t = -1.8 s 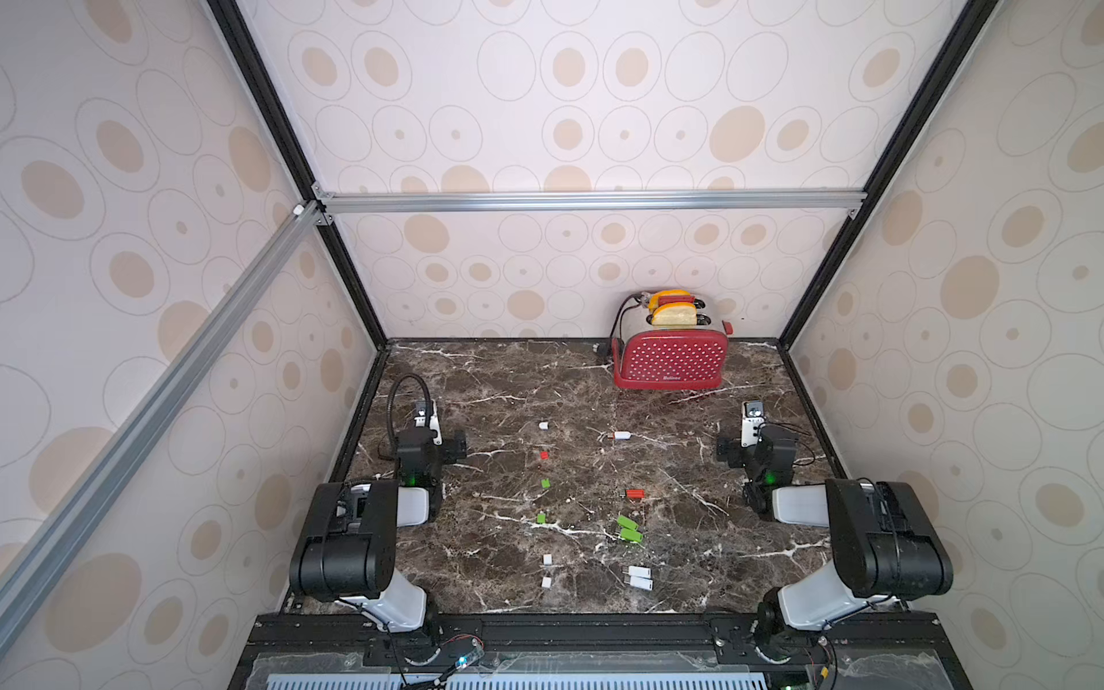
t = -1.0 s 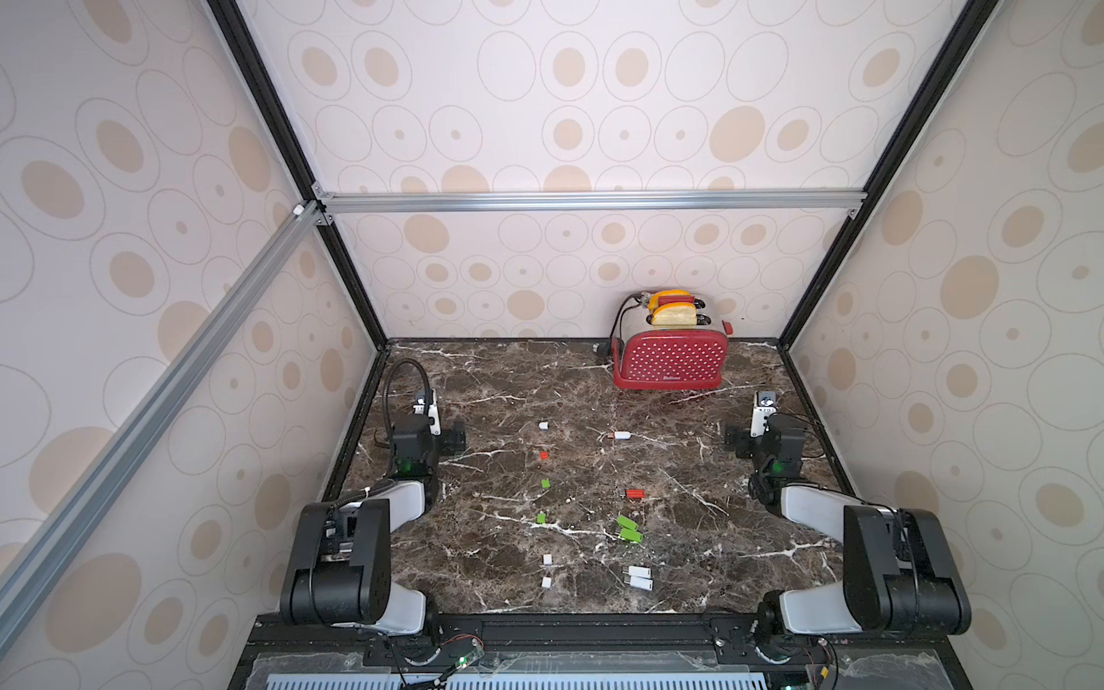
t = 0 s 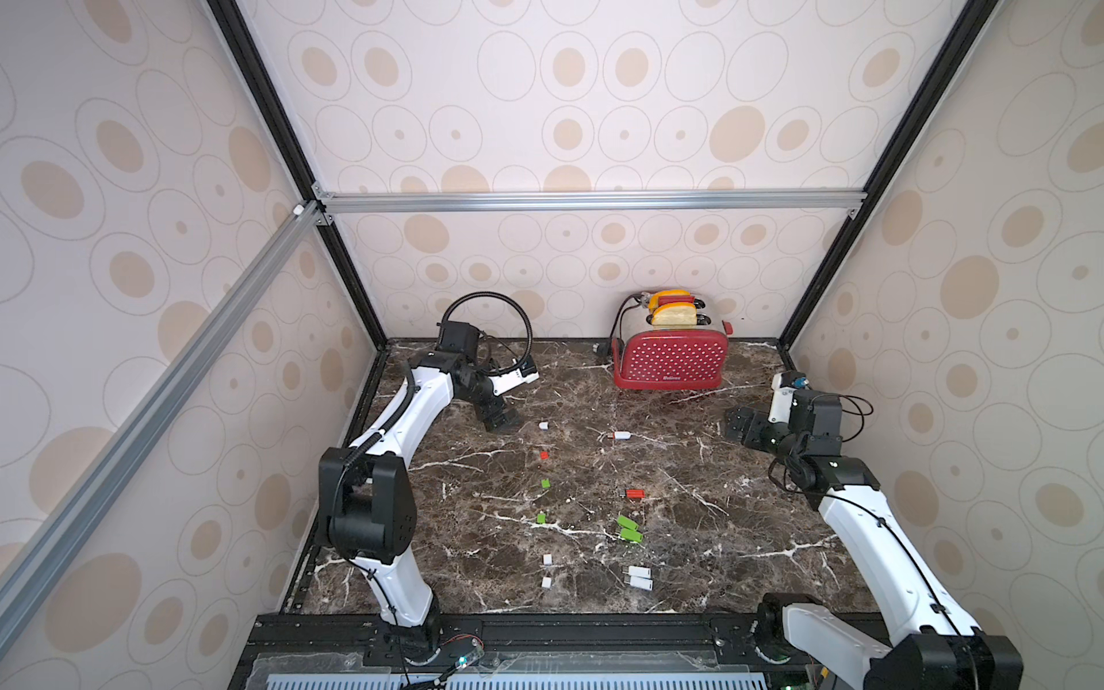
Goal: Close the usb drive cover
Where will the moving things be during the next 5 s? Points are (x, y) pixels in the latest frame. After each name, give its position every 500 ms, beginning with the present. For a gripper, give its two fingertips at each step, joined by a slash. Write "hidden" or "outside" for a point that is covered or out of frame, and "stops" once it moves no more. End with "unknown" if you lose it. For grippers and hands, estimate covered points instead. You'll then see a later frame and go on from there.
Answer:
left gripper: (524, 421)/(504, 433) (535, 416)/(520, 427) (541, 419)/(535, 432) (542, 419)/(538, 431) (543, 421)/(540, 431) (543, 421)/(541, 430) (543, 421)/(542, 428) (546, 425)/(544, 432) (554, 426)/(552, 433) (565, 421)/(563, 428) (577, 419)/(575, 426)
right gripper: (721, 430)/(735, 416) (710, 436)/(720, 420) (707, 438)/(715, 422) (707, 438)/(714, 423) (707, 438)/(714, 423) (707, 438)/(714, 423) (707, 438)/(714, 423) (702, 436)/(708, 420) (668, 437)/(672, 419) (632, 436)/(635, 420) (614, 431)/(616, 418)

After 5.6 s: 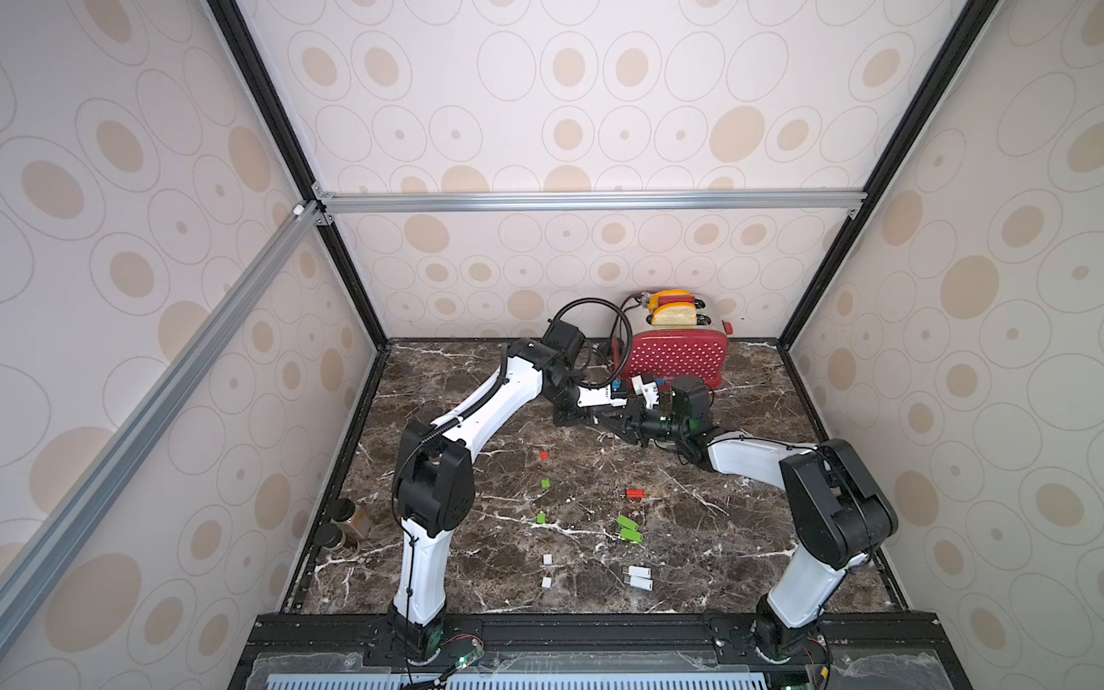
white USB cap: hidden hidden hidden (600, 412) (605, 409) (595, 400) (592, 386) (588, 386) (586, 386) (584, 386) (576, 386)
left gripper: (590, 416)/(588, 423) (590, 415)/(588, 422) (590, 413)/(588, 422) (592, 412)/(587, 427) (573, 385)/(568, 397) (569, 369)/(568, 378) (583, 376)/(581, 385) (586, 380)/(584, 389) (586, 383)/(586, 390) (584, 383)/(584, 390) (574, 383)/(574, 390)
right gripper: (593, 426)/(595, 416) (591, 423)/(593, 415) (590, 421)/(592, 414) (597, 418)/(598, 411) (607, 412)/(607, 405) (597, 404)/(599, 397) (593, 390)/(595, 383) (590, 390)/(591, 383) (588, 390)/(590, 383) (595, 389)/(597, 377) (616, 379)/(618, 369)

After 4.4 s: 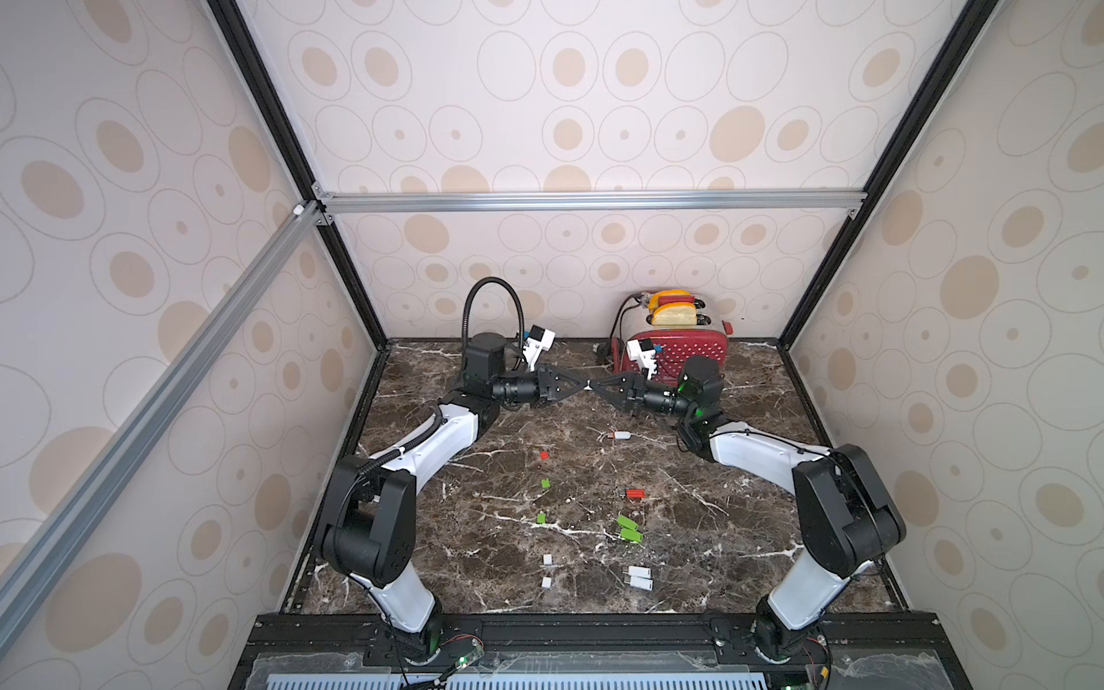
white USB cap: (586, 386) (578, 386) (564, 398) (549, 414) (541, 417) (538, 417) (538, 419) (538, 419) (539, 422) (543, 428) (552, 435)
white USB drive: (621, 435) (621, 435) (621, 435) (621, 435) (621, 435) (621, 435) (621, 435) hidden hidden (605, 436) (595, 444)
left gripper: (586, 383)/(586, 390) (577, 383)/(577, 390) (562, 394)/(562, 401) (547, 411)/(547, 418) (540, 413)/(540, 420) (536, 414)/(536, 421) (536, 416)/(536, 423) (536, 416)/(536, 423) (537, 418)/(537, 425) (541, 425)/(540, 431) (550, 431)/(548, 438)
right gripper: (590, 392)/(592, 379) (610, 382)/(612, 371) (628, 397)/(625, 385) (632, 426)/(623, 414) (623, 438)/(618, 424) (618, 443)/(618, 429) (619, 442)/(621, 430) (619, 440)/(621, 431) (620, 444)/(622, 435) (613, 444)/(615, 435) (595, 449)/(599, 440)

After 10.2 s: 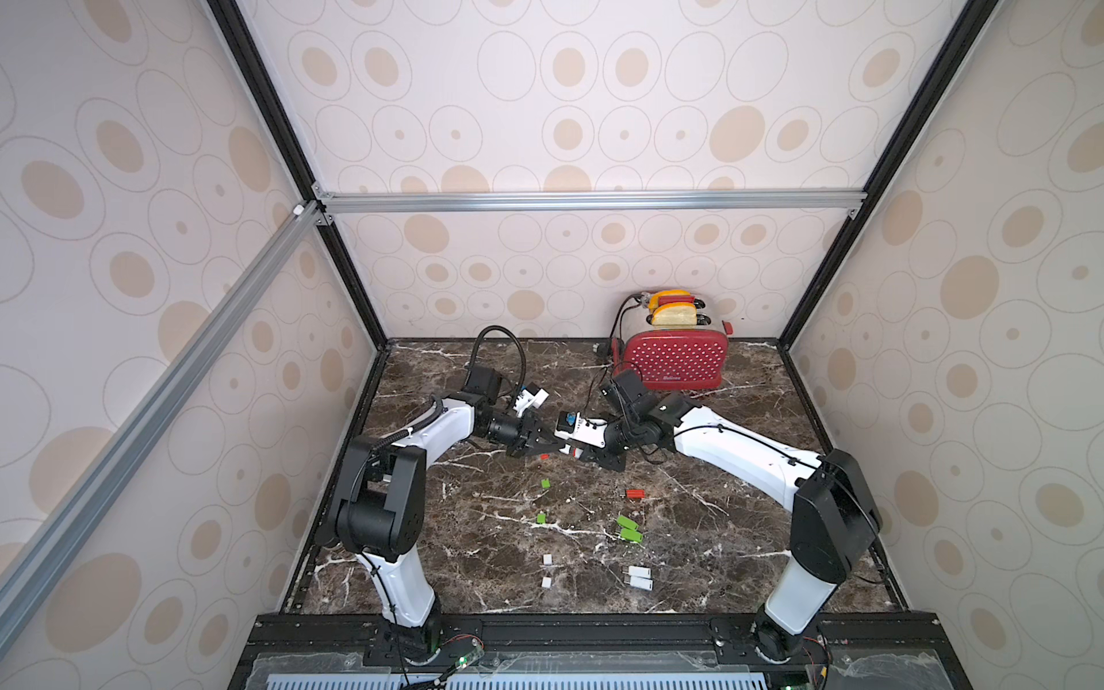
white USB cap: (566, 450) (569, 452) (571, 448) (572, 450) (575, 444) (589, 439) (601, 437) stops
white USB drive: (580, 454) (581, 454) (580, 452) (580, 453) (583, 447) (597, 441) (608, 439) stops
left gripper: (564, 447)/(562, 454) (568, 447)/(566, 454) (571, 445)/(569, 452) (571, 444)/(568, 453) (556, 426)/(552, 439) (538, 435)/(529, 449) (526, 448)/(512, 463) (521, 448)/(505, 464) (540, 447)/(525, 462) (562, 447)/(548, 461) (560, 450)/(546, 462)
right gripper: (581, 459)/(585, 450) (583, 459)/(586, 450) (583, 457)/(586, 448) (583, 458)/(586, 450) (587, 453)/(590, 444) (600, 446)/(603, 438) (609, 444)/(612, 435) (609, 446)/(612, 436) (620, 444)/(626, 433) (650, 461)/(664, 474) (655, 478)/(671, 492)

